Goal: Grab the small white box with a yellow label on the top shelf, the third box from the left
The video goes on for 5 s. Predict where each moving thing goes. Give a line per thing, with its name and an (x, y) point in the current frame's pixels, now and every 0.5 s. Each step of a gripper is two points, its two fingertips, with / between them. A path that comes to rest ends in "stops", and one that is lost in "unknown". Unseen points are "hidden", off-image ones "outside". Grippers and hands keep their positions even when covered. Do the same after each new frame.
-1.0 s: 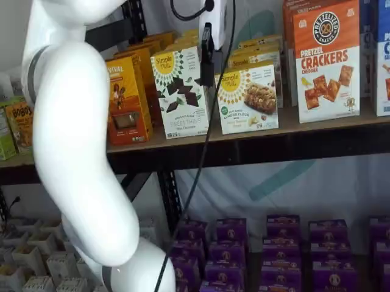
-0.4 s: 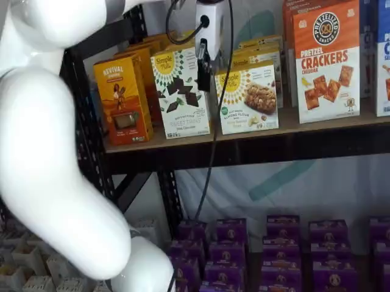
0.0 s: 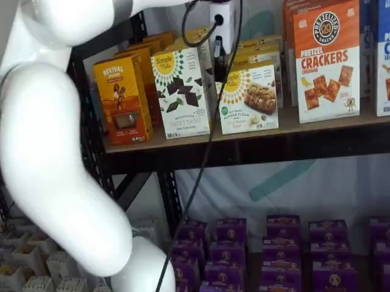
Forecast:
white and yellow almond bar box: (247, 97) (247, 97) (247, 97) (247, 97) (247, 97) (247, 97) (247, 97) (247, 97) (243, 99) (235, 102) (230, 105)
gripper: (223, 81)/(229, 53) (235, 85)/(240, 62) (235, 93)/(239, 74) (236, 99)/(240, 84) (237, 99)/(240, 87) (238, 98)/(241, 86) (239, 97)/(241, 88) (240, 97)/(242, 89) (240, 97)/(242, 90) (233, 97)/(235, 91) (218, 104)/(221, 98)

